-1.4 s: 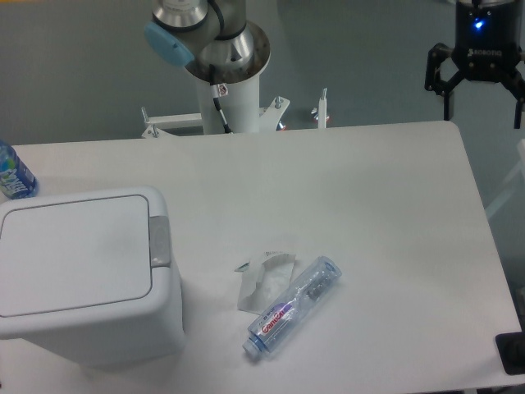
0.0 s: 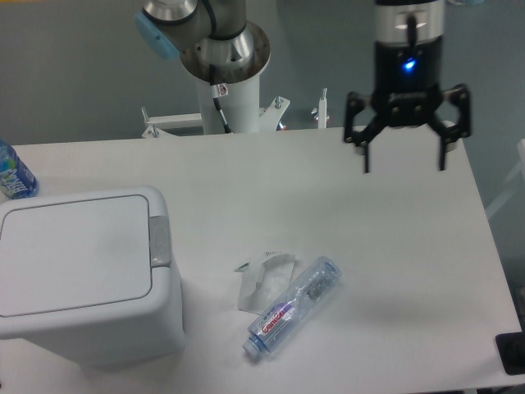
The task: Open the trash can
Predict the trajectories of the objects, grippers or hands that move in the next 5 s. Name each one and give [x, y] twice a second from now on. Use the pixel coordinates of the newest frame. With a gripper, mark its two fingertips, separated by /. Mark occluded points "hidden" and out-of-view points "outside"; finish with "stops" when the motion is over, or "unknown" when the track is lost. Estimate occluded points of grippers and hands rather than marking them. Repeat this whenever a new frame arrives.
white trash can lid: [75, 255] [75, 255] [75, 255] [75, 255] [75, 255] [75, 255] [75, 255] [75, 255] [70, 253] [55, 247] [39, 241]
gripper: [440, 167]/[371, 170] [354, 195]/[290, 201] [278, 232]/[218, 235] [257, 237]/[199, 238] [234, 247]/[175, 246] [229, 250]/[170, 249] [229, 251]/[170, 251] [226, 254]/[168, 253] stops

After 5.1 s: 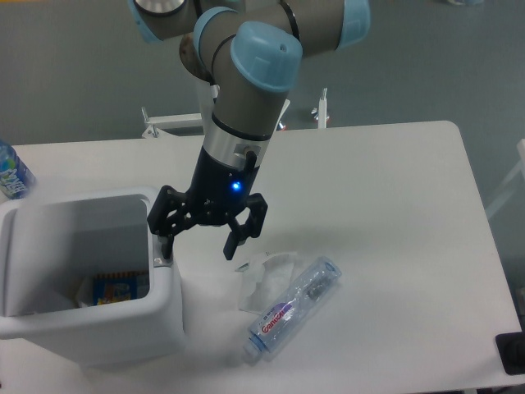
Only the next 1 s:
white trash can lid: [38, 240] [26, 245] [15, 249]
gripper: [226, 256]/[168, 256] [226, 257]/[167, 256] [237, 257]/[171, 252]

